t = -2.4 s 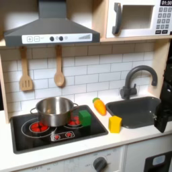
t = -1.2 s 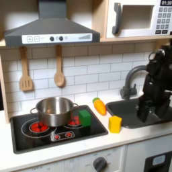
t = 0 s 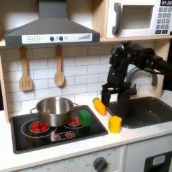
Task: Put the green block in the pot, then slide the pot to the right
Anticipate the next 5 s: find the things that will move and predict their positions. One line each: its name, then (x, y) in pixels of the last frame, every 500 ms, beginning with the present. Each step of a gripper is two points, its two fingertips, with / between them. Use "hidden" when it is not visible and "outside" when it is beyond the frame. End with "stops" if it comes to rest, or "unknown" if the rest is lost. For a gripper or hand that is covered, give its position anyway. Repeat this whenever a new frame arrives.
gripper: (105, 105)/(118, 103) (92, 104)/(105, 102) (84, 105)/(96, 103) (80, 107)/(92, 105) (79, 110)/(91, 108) (79, 113)/(91, 112) (77, 117)/(89, 115) (78, 120)/(90, 118) (78, 122)/(90, 120) (79, 122)/(91, 120) (82, 121)/(88, 120)

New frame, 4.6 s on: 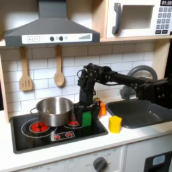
green block: (85, 118) (89, 117) (88, 113) (83, 104) (77, 95) (70, 91) (62, 92) (59, 113) (59, 115) (59, 115) (61, 115)
gripper: (79, 122)/(90, 120) (82, 121)/(89, 120) (85, 114)/(91, 113) (84, 103)/(91, 102) (72, 94)/(78, 93) (60, 92)/(67, 91) (53, 93)/(61, 92) (48, 96)/(61, 94) (49, 101)/(62, 98) (54, 104)/(67, 102) (56, 108)/(69, 106)

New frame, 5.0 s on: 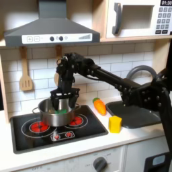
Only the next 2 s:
green block: (61, 115) (68, 115) (74, 115) (82, 116) (88, 116)
silver pot: (57, 112) (63, 112) (69, 112) (76, 112) (82, 112)
gripper: (56, 108)/(69, 106) (60, 113)/(73, 110) (67, 114)/(79, 111) (74, 113)/(87, 111) (80, 113)/(93, 111)

